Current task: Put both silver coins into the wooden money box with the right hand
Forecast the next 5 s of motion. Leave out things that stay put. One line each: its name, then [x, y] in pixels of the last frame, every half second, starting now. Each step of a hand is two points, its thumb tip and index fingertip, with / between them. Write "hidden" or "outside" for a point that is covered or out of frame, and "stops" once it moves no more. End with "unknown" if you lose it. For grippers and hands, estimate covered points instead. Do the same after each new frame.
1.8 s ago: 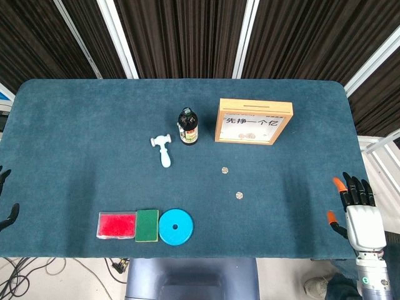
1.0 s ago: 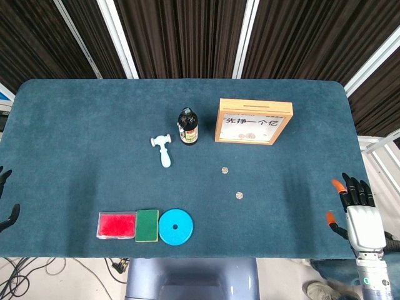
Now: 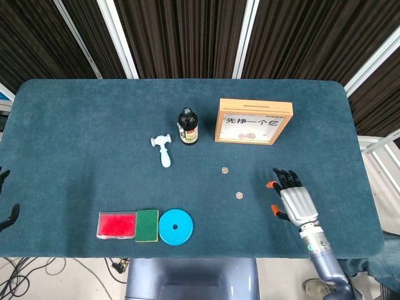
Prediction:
silver coin: [239, 196] [239, 196] [239, 196] [239, 196] [239, 196] [239, 196] [239, 196] [239, 196] [239, 196] [240, 194] [242, 188]
right robot hand: [273, 206]/[267, 186] [257, 205]/[252, 190] [244, 205]/[239, 194] [241, 203]/[238, 193] [240, 202]/[238, 192] [240, 202]/[238, 193] [241, 202]/[238, 194] [240, 201]/[238, 194] [240, 198]/[239, 194] [240, 195]/[240, 192] [242, 189]/[242, 186]

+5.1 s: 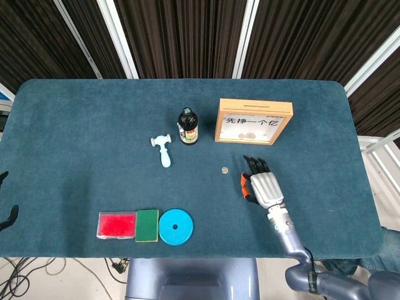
silver coin: [243, 186] [263, 152] [261, 121] [266, 99] [265, 102] [265, 101] [263, 102] [261, 103] [259, 104] [259, 105] [252, 122]
right robot hand: [243, 188]/[242, 185] [263, 154]/[262, 150] [262, 123]/[261, 119] [266, 101]/[266, 97] [266, 104]/[265, 100] [265, 103]/[265, 100] [264, 104]/[263, 100] [261, 105]/[261, 101] [259, 106]/[259, 102] stops

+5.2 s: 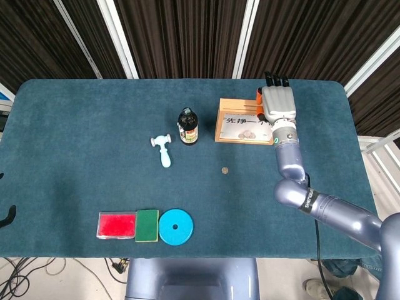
right robot hand: [259, 107]/[258, 103] [262, 102]/[260, 90] [272, 140]/[269, 119] [271, 183]/[267, 164] [260, 190]/[255, 171] [246, 183]/[241, 167] [232, 179]/[227, 166] [229, 179]/[224, 168] [228, 179]/[224, 169] [227, 178]/[224, 170] [227, 177]/[226, 172]

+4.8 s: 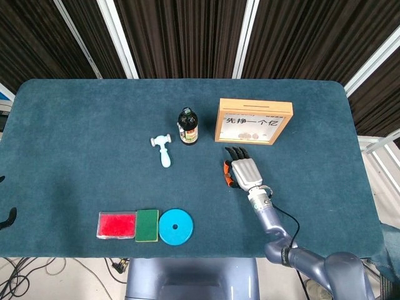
silver coin: [227, 174] [229, 175] [229, 174] [238, 164] [244, 134] [248, 108] [257, 100] [255, 102] [253, 102] [251, 102] [249, 101]
left robot hand: [14, 209]/[4, 177] [14, 209]/[4, 178] [14, 211]/[5, 179] [15, 211]/[6, 180] [13, 212]/[3, 182] [10, 212]/[0, 183] stops
right robot hand: [226, 176]/[226, 172] [227, 177]/[227, 173] [227, 176]/[228, 172] [237, 166]/[237, 163] [243, 136]/[245, 132] [248, 109]/[249, 106] [256, 102]/[257, 99] [254, 104]/[255, 101] [252, 104]/[253, 101] [250, 104]/[252, 100] [249, 103]/[250, 99]

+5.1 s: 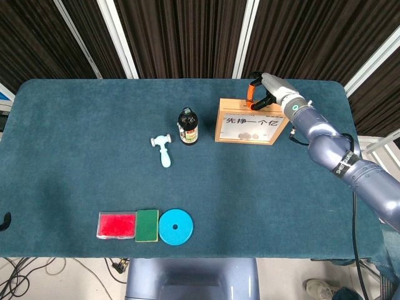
silver coin: [249, 101] [251, 103] [251, 103] [252, 103] [252, 101] [254, 102] [255, 102] [256, 102] [256, 104] [258, 111] [264, 137]
right robot hand: [248, 103]/[249, 99] [250, 104]/[251, 101] [251, 104]/[251, 101] [251, 104]/[252, 101] [252, 103]/[252, 99] [254, 104]/[254, 100] [255, 104]/[255, 100] [256, 104]/[256, 100] [256, 105]/[256, 102] [258, 105]/[256, 102] [260, 101]/[255, 97]

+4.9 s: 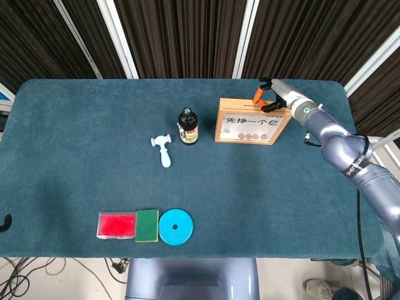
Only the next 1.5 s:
left robot hand: [9, 215]/[0, 185] [11, 214]/[1, 185] [14, 212]/[5, 184] [16, 209]/[9, 178]
right robot hand: [260, 103]/[255, 102] [265, 102]/[259, 85] [292, 138]/[285, 109] [324, 179]/[318, 151]

